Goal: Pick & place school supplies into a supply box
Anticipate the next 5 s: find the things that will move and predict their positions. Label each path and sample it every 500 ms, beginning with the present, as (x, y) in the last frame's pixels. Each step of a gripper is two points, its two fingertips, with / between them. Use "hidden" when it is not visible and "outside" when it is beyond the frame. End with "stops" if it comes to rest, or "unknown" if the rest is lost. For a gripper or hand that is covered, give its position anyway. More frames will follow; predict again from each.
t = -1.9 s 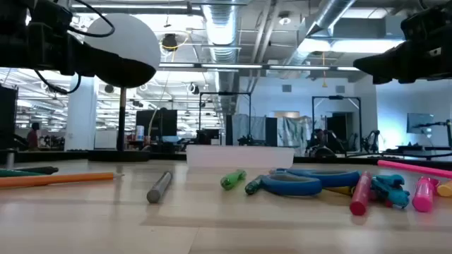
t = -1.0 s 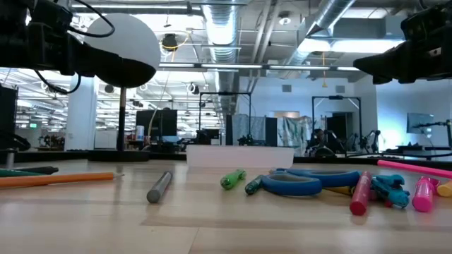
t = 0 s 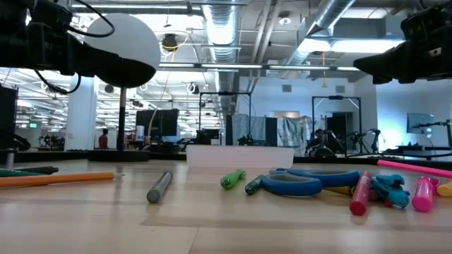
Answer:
robot's left gripper: (122, 60)/(118, 58) (122, 57)/(120, 61) (123, 52)/(121, 54) (121, 39)/(117, 27) (117, 23)/(112, 9) outside outside (52, 19)/outside outside outside outside
robot's right gripper: (354, 66)/(354, 66) (354, 66)/(354, 66) (354, 65)/(354, 65) (356, 37)/(356, 37) (360, 13)/(360, 13) outside outside outside outside outside outside

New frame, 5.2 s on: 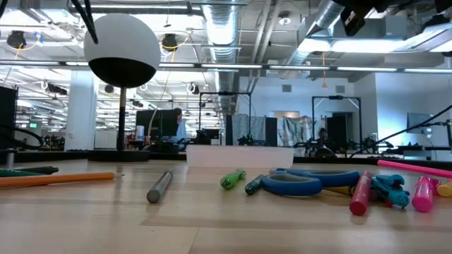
dark green pen: hidden hidden hidden hidden hidden hidden hidden hidden hidden (14, 167) (46, 166)
robot's left gripper: outside outside outside outside outside outside outside outside outside (19, 138)/(16, 145) (107, 92)/(110, 92)
robot's right gripper: outside outside (316, 15)/(316, 15) (314, 14)/(314, 14) (311, 8)/(311, 8) (312, 8)/(312, 8) (312, 8)/(312, 8) (312, 8)/(312, 8) (312, 8)/(312, 8) (312, 8)/(312, 8) (308, 14)/(308, 14)

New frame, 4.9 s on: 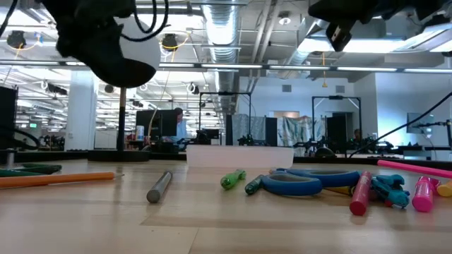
dark green pen: (41, 167) (65, 166) (74, 166) (84, 165) (93, 165) (100, 165) (105, 165) (106, 165) (104, 165) stops
robot's left gripper: (121, 86)/(126, 84) (107, 134)/(104, 135) (107, 160)/(98, 161) (108, 157)/(100, 158) (76, 151)/(68, 152) (94, 160)/(86, 161) (117, 158)/(106, 160) (114, 165)/(101, 167) (102, 172)/(95, 173) (100, 171)/(98, 172) (102, 171)/(101, 171)
robot's right gripper: (309, 12)/(309, 12) (296, 17)/(296, 17) (294, 19)/(294, 19) (301, 18)/(301, 18) (302, 18)/(302, 18) (303, 21)/(303, 21) stops

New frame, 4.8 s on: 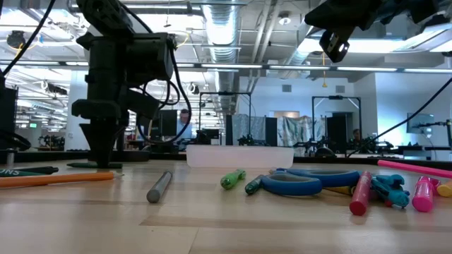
dark green pen: (95, 165) (109, 166) (161, 134) (201, 127) (219, 162) stops
robot's left gripper: (104, 171)/(102, 172) (110, 170)/(110, 170) (171, 133)/(171, 133) (217, 114)/(217, 114) (224, 123)/(227, 123) (228, 96)/(234, 92) (208, 54)/(211, 49) (200, 56)/(203, 51) stops
robot's right gripper: (306, 21)/(306, 21) (307, 19)/(307, 19) (308, 22)/(308, 22) (305, 23)/(305, 23) (312, 38)/(312, 38) (375, 64)/(375, 64) (423, 83)/(423, 85) (430, 141)/(432, 150) (405, 155)/(411, 162) (402, 157)/(407, 163) (402, 156)/(406, 162)

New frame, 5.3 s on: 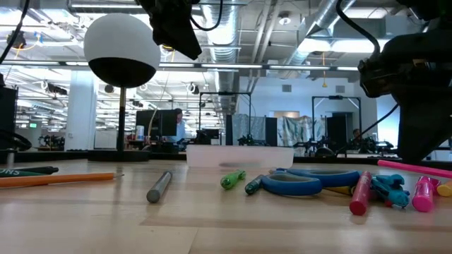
long pink pencil: (420, 169) (426, 169) (423, 162) (386, 137) (310, 99) (263, 105) (249, 132) (247, 161) stops
thick pink marker: (424, 194) (431, 193) (448, 190) stops
yellow marker: (446, 189) hidden (445, 179) stops
robot's left gripper: (198, 58)/(201, 53) (198, 57)/(201, 53) (199, 57)/(202, 53) (199, 57)/(202, 52) (173, 67)/(179, 64) (159, 56)/(167, 53) (148, 52)/(156, 50) (146, 51)/(154, 51) (103, 68)/(113, 65) (46, 100)/(65, 96) (12, 158)/(37, 155)
robot's right gripper: (402, 156)/(406, 162) (414, 182)/(418, 187) (414, 179)/(415, 180) (360, 130)/(360, 130) (274, 86)/(275, 87) (235, 91)/(235, 92) (225, 114)/(225, 114) (233, 118)/(235, 119) (270, 73)/(271, 77) (317, 44)/(317, 49) (328, 26)/(327, 32)

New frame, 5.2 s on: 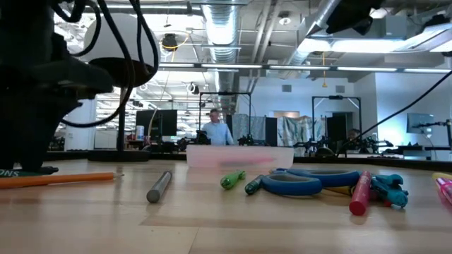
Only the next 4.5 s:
black pen: (23, 171) (26, 171) (51, 170) (100, 154) (154, 134) (208, 115) (222, 119) (226, 130) (227, 155) (227, 161)
robot's left gripper: outside/(24, 174) outside/(8, 183) (59, 176)/(61, 177) (121, 172)/(121, 173) (156, 157)/(156, 157) (226, 104)/(227, 104) (231, 125)/(232, 124) (236, 127)/(238, 127) (237, 119)/(242, 117) (229, 71)/(233, 66)
robot's right gripper: (327, 26)/(327, 33) (324, 31)/(323, 38) (317, 33)/(318, 40) (317, 33)/(317, 39) (320, 29)/(320, 36) (321, 30)/(321, 36) (320, 29)/(321, 36) (323, 27)/(324, 34) (351, 38)/(348, 43) (390, 39)/(377, 45)

